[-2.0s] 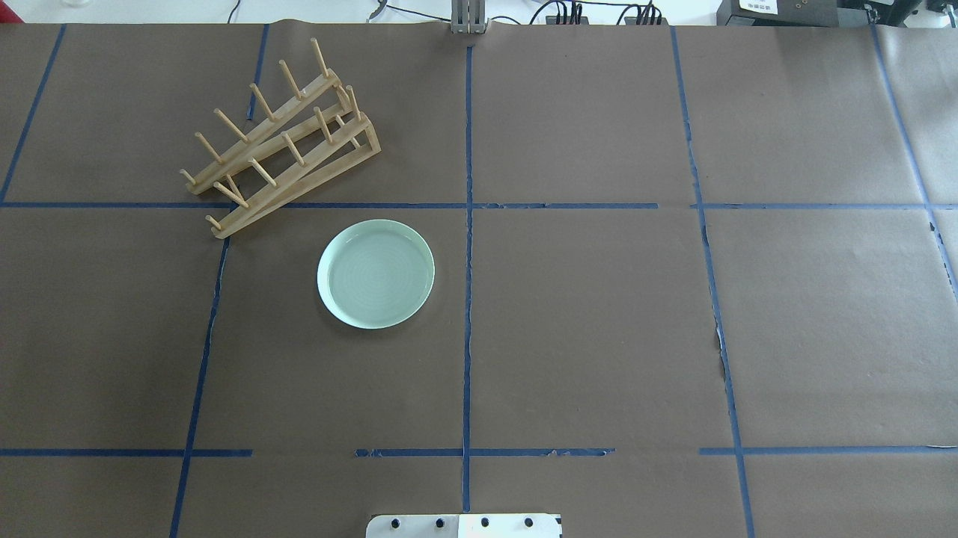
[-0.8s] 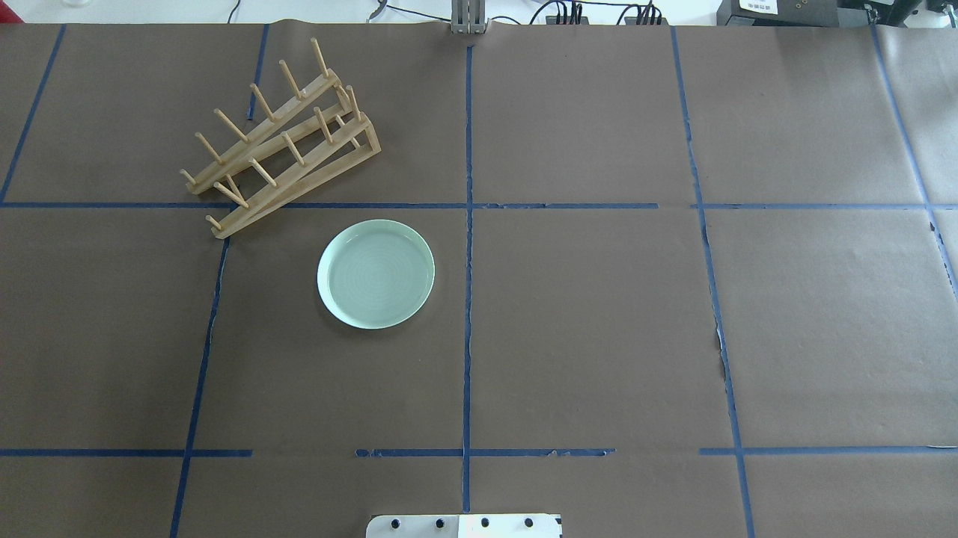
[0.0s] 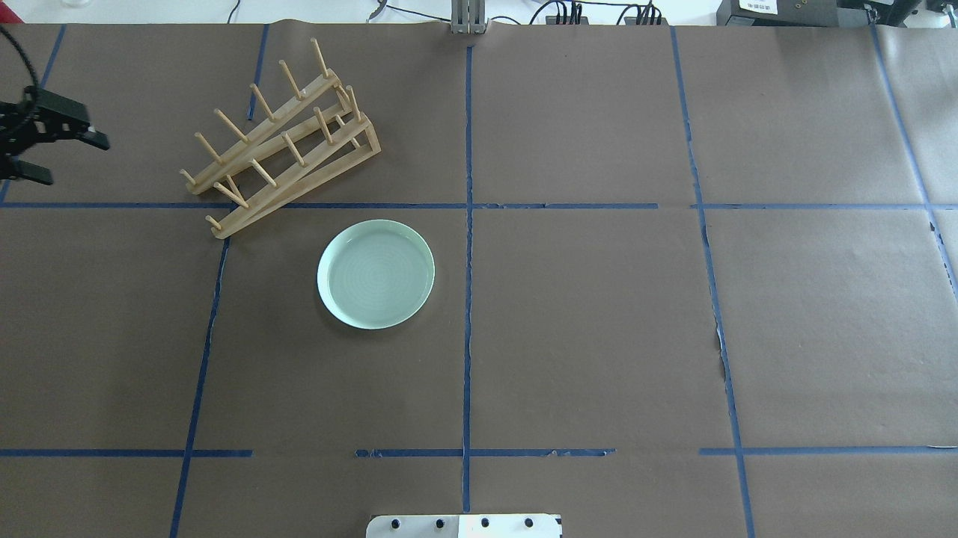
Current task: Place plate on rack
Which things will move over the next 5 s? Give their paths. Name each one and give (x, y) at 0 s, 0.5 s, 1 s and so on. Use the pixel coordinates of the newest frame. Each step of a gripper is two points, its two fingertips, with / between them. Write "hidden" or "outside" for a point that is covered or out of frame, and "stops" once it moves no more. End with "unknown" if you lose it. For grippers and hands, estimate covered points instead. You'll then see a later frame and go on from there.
pale green plate: (376, 273) (376, 273) (376, 273) (376, 273) (376, 273) (376, 273) (378, 237) (380, 196) (343, 114) (296, 30) (284, 10)
robot's left gripper: (55, 178)/(108, 148) (273, 234)/(326, 206) (358, 236)/(410, 213) (391, 246)/(442, 226) (400, 248)/(446, 231) (412, 257)/(436, 248) (421, 243)/(425, 242) (423, 166)/(425, 165) (393, 55)/(394, 53) outside outside

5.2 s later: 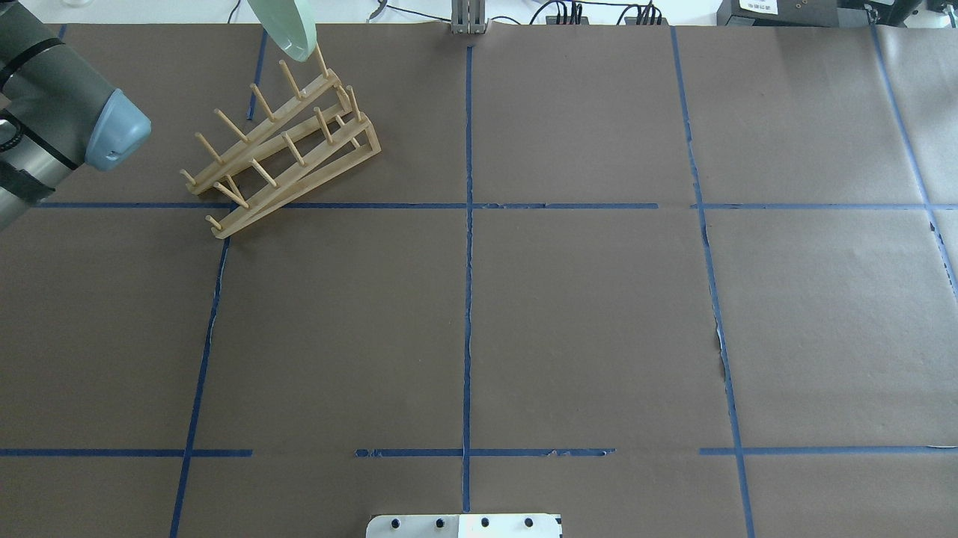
pale green plate: (278, 2) (294, 20) (309, 39) (312, 54) (316, 70) stops
robot's left gripper: outside outside outside (310, 7)/(311, 6) (318, 28)/(318, 27) (320, 37)/(323, 31) (285, 39)/outside (135, 57)/(177, 23) outside outside outside

